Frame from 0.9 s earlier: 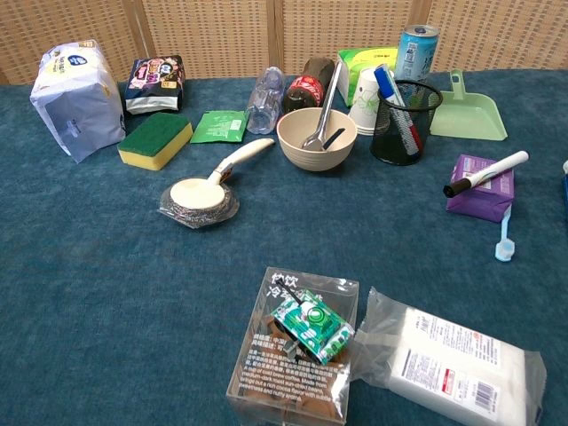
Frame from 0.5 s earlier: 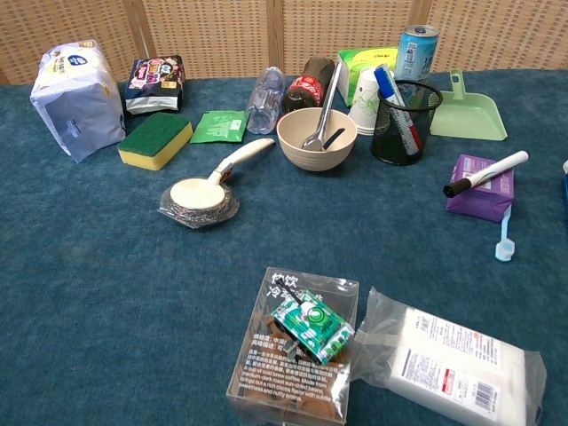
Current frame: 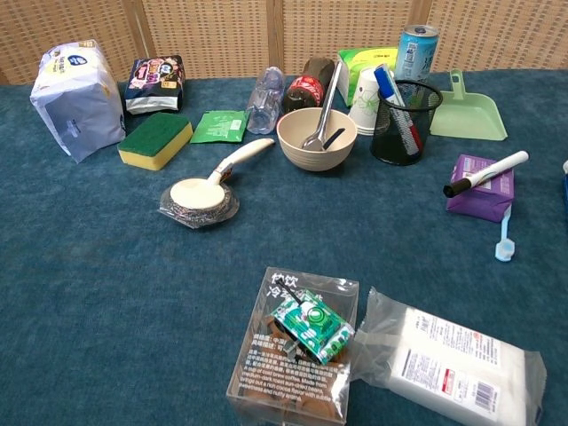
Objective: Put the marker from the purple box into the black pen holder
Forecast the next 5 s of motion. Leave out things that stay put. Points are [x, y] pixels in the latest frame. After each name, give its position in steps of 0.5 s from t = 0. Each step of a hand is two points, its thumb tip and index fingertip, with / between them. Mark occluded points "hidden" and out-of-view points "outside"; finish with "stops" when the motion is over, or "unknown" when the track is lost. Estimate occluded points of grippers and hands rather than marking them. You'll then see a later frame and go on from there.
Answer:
white marker with black cap: [486, 174] [486, 174] [486, 174] [486, 174] [486, 174] [487, 173] [489, 172] [493, 147] [488, 49] hidden [408, 12]
five-fingered robot hand: outside [523, 145]/[494, 114] [503, 156]/[476, 130] [485, 170]/[460, 149] [480, 177]/[457, 156] [479, 181]/[459, 163] [479, 179]/[466, 168] [483, 151]/[475, 142] [482, 46]/[478, 41] outside [404, 0]/[408, 0]

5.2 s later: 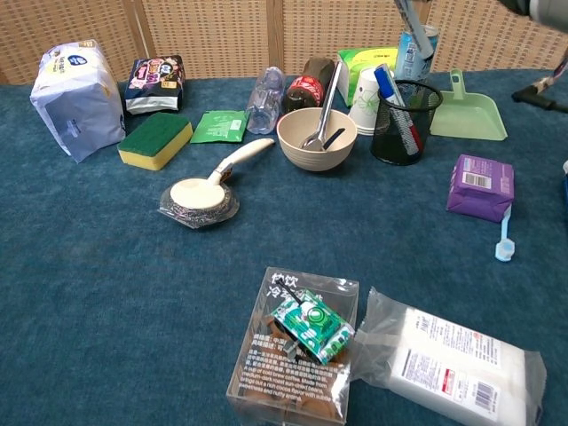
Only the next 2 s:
white marker with black cap: [408, 12] [384, 37] [385, 45] [393, 98] [394, 111]
five-fingered robot hand: [404, 0]/[408, 0] [379, 12]/[378, 4] [382, 24]/[383, 14] [405, 28]/[398, 6] [485, 8]/[474, 1]

